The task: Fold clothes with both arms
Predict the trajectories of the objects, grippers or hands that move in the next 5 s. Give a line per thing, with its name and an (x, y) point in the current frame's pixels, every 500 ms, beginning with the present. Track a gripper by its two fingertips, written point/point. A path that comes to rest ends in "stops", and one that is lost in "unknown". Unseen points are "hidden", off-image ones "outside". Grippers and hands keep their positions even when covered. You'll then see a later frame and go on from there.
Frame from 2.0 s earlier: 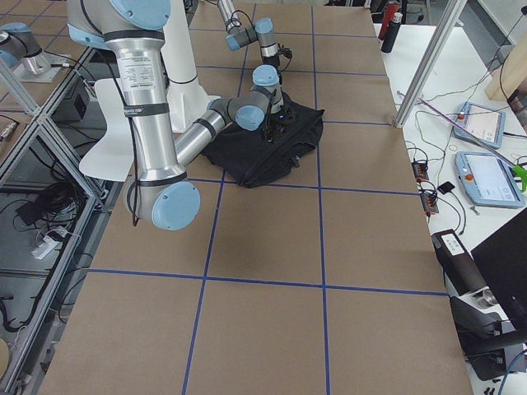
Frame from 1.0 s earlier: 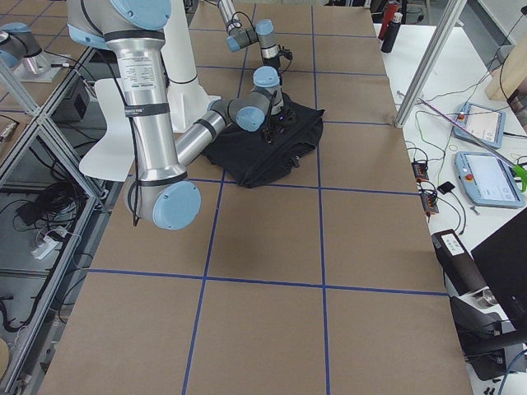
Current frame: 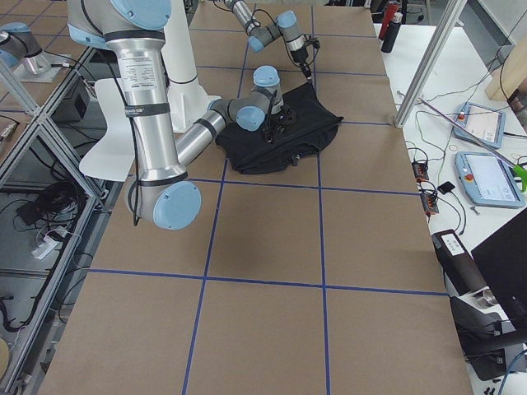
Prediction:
black T-shirt: (278, 132) (297, 127) (314, 124) stops
robot's left gripper: (312, 84)/(313, 84) (352, 87)/(352, 87) (365, 91)/(365, 91) (357, 83)/(359, 87) (338, 71)/(339, 73) (322, 55)/(323, 58) (319, 52)/(319, 55) stops
robot's right gripper: (287, 129)/(272, 143) (288, 127)/(273, 141) (291, 121)/(278, 135) (288, 115)/(275, 129) (270, 115)/(265, 129) (258, 122)/(263, 132) (259, 127)/(263, 132) (260, 129)/(262, 132) (258, 130)/(261, 132) (259, 131)/(259, 131) (262, 132)/(262, 132)

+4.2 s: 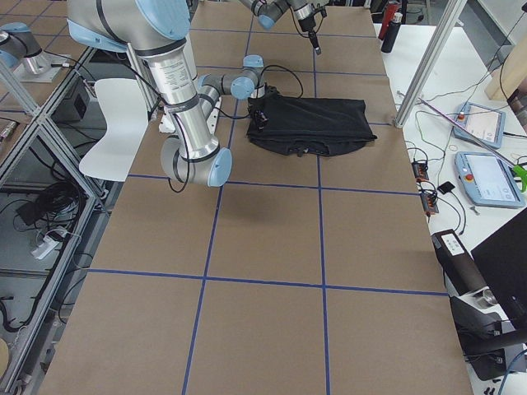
robot's right gripper: (257, 130)/(260, 132) (261, 132)/(261, 132) (257, 137)/(257, 137) (250, 140)/(250, 140) (252, 136)/(253, 141) (257, 129)/(251, 142) (260, 133)/(250, 143) (261, 136)/(250, 144) (259, 138)/(248, 146) (256, 138)/(245, 146) (254, 139)/(244, 146)

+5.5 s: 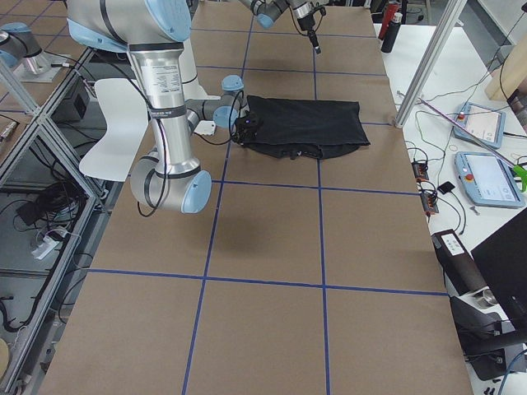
robot's left gripper: (318, 52)/(319, 54) (318, 51)/(319, 54) (318, 51)/(319, 54) (311, 56)/(313, 58) (282, 76)/(287, 76) (257, 91)/(263, 91) (247, 96)/(253, 97) (244, 98)/(249, 99) (245, 100)/(246, 100) (245, 97)/(246, 97) (244, 87)/(244, 87)
robot's right gripper: (254, 140)/(244, 147) (252, 142)/(247, 146) (250, 142)/(250, 142) (249, 139)/(249, 139) (247, 138)/(247, 138) stops

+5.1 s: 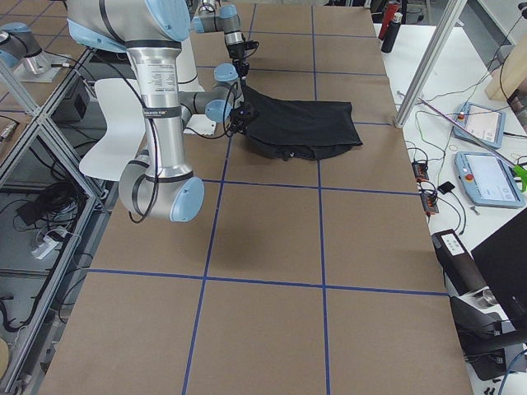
black T-shirt: (298, 128) (300, 129) (302, 130) (310, 130) (315, 130) (318, 130) stops
robot's left gripper: (244, 86)/(244, 86) (245, 81)/(245, 81) (269, 75)/(270, 75) (301, 75)/(301, 75) (320, 79)/(321, 79) (334, 84)/(335, 84) (352, 85)/(357, 85) (346, 74)/(353, 74) (331, 52)/(331, 56) (314, 19)/(309, 27) outside/(293, 1)
robot's right gripper: (244, 134)/(244, 134) (239, 126)/(239, 127) (263, 123)/(263, 123) (297, 127)/(297, 127) (319, 129)/(319, 129) (336, 137)/(336, 137) (358, 138)/(354, 144) (367, 136)/(359, 151) (356, 159)/(354, 177) (320, 188)/(320, 210) (279, 219)/(280, 245)

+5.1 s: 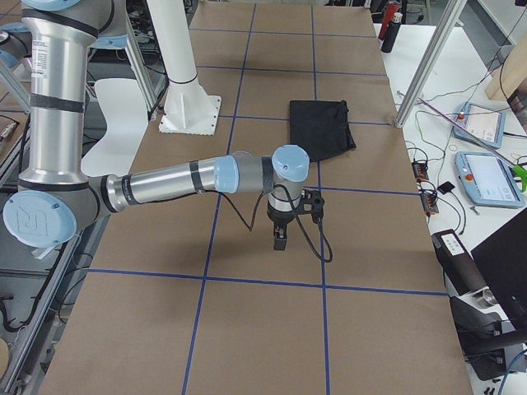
robot's right gripper: (276, 222)/(277, 248) (276, 227)/(278, 253) (281, 226)/(284, 253) (282, 226)/(284, 252) (281, 224)/(283, 251) (281, 223)/(283, 250) (285, 225)/(288, 251) (285, 225)/(288, 251) (286, 228)/(288, 254) (290, 230)/(292, 257) (293, 228)/(295, 255)

